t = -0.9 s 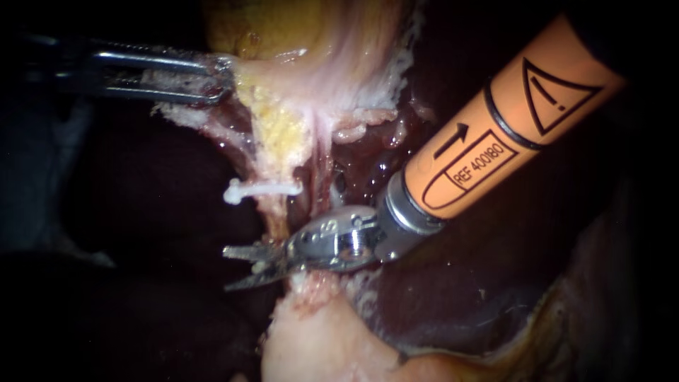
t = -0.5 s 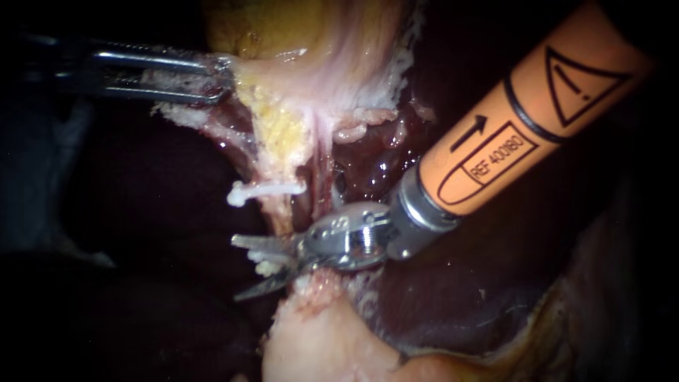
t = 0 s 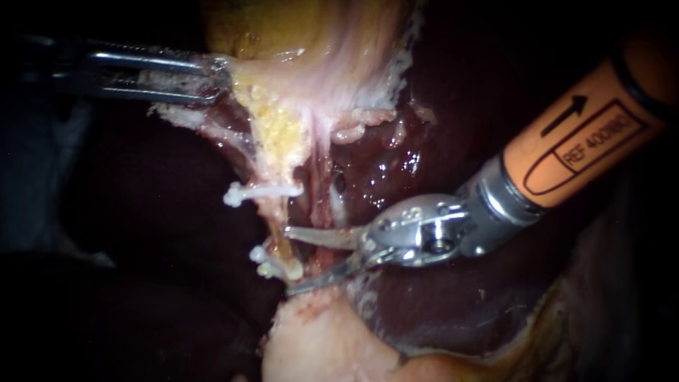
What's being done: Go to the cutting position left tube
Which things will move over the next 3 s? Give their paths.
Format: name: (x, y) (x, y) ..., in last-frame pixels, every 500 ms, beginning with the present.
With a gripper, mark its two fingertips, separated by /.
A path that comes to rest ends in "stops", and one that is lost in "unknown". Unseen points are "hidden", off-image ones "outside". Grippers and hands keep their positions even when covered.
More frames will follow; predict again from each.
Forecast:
tissue tube with white clips: (275, 221) (275, 221) (275, 221) (273, 223) (267, 228) (262, 233) (259, 236)
right gripper: (284, 230)/(286, 293) (302, 204)/(297, 261) (288, 206)/(281, 258) (268, 209)/(261, 259) (240, 213)/(233, 266) (212, 217)/(206, 274) (195, 220)/(190, 278)

